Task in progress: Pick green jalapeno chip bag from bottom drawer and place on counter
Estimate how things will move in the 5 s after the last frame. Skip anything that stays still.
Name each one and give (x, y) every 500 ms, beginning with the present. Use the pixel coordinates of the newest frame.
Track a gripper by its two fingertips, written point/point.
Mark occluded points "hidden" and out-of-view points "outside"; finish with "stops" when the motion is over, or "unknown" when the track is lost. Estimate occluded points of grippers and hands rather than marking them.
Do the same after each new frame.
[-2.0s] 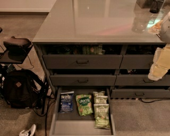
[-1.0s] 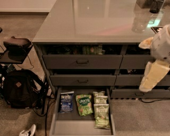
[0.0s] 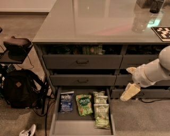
robot gripper with yellow fingers: (122, 100)/(127, 70) (118, 101)/(125, 75) (118, 103)/(126, 80) (118, 105)/(126, 84) (116, 107)/(125, 87) (113, 109)/(123, 91) (111, 111)/(120, 93) (110, 112)/(117, 95) (109, 114)/(114, 96) (107, 117)/(111, 99) (104, 120)/(107, 102)

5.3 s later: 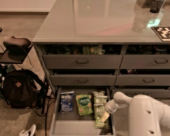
green jalapeno chip bag: (102, 116) (102, 116) (102, 116) (102, 121) (101, 123) stops
green jalapeno chip bag: (101, 107) (101, 107) (101, 107) (100, 110) (100, 112) stops
robot gripper with yellow fingers: (102, 121)/(105, 105) (102, 122)/(105, 106) (102, 123)/(105, 107) (101, 120)/(104, 109) (101, 118)/(103, 112) (101, 118)/(103, 112) (101, 118)/(103, 112) (101, 117)/(103, 112) (100, 121)/(103, 110) (100, 126)/(104, 108) (100, 127)/(104, 108)

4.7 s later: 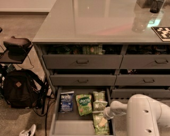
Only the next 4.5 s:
green jalapeno chip bag: (101, 123) (101, 123) (101, 123) (101, 123) (101, 124) (101, 124) (101, 124) (101, 122) (103, 115) (103, 108)
robot gripper with yellow fingers: (100, 126)/(104, 107) (100, 127)/(104, 108) (100, 127)/(104, 108) (100, 128)/(104, 108) (100, 127)/(104, 109) (101, 125)/(104, 111) (101, 123)/(103, 113) (102, 119)/(103, 115) (104, 114)/(105, 110) (105, 105)/(106, 102)

